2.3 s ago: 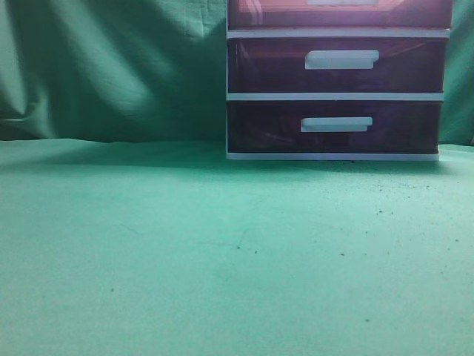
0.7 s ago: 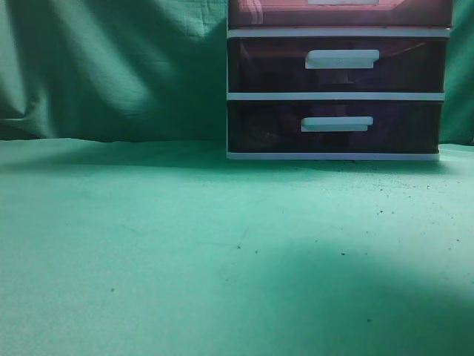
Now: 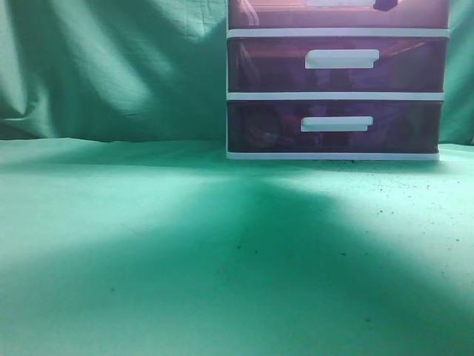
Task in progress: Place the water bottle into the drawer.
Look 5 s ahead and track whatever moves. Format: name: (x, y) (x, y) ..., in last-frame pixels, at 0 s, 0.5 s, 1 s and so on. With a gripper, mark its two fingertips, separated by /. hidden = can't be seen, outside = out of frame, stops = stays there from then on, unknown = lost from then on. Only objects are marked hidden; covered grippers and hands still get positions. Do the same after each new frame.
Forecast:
translucent purple drawer with white handle: (339, 13) (339, 13) (339, 13) (343, 10) (348, 8) stops
black gripper: outside (338, 10)/(345, 11) (337, 0)/(345, 1) outside outside outside outside outside outside outside outside

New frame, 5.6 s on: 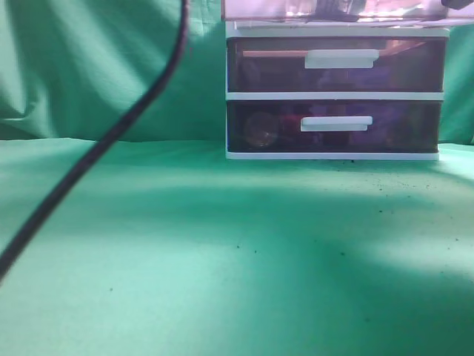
clear water bottle: (348, 6) (339, 8) (331, 11) (325, 13) stops

